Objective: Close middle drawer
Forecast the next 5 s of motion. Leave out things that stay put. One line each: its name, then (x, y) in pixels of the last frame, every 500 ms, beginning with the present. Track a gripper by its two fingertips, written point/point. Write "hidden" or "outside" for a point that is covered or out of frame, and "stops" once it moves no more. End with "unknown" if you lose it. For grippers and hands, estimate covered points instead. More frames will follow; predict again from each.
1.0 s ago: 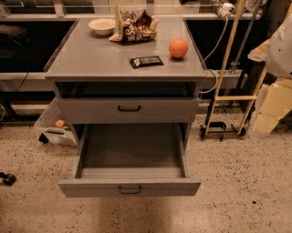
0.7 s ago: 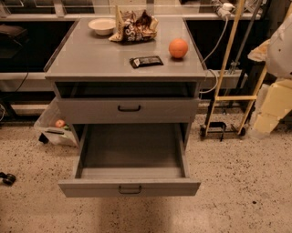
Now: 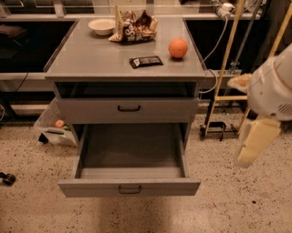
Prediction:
gray drawer with black handle: (130, 159) (130, 159) (130, 159) (130, 159) (130, 159) (130, 159) (130, 159) (131, 157) (131, 155) (131, 154) (131, 150)
robot gripper: (229, 83)/(241, 164) (202, 131)/(214, 199) (176, 179)/(186, 231) (167, 203)/(172, 231) (157, 211)/(157, 231) (154, 202)/(148, 231) (149, 191)/(139, 231) (142, 183)/(130, 230) (133, 182)/(121, 230) (137, 177)/(124, 224) (142, 170)/(127, 213)

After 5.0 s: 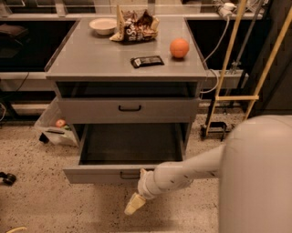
gray drawer with black handle: (131, 150) (131, 143) (132, 137) (132, 133) (132, 131) stops
robot gripper: (142, 170)/(127, 213) (144, 165)/(128, 205) (147, 157)/(131, 195) (146, 150)/(130, 184) (144, 146)/(127, 177) (143, 147)/(122, 176) (142, 148)/(118, 175) (138, 153)/(97, 173) (135, 157)/(77, 171) (152, 157)/(98, 165) (170, 157)/(119, 159)

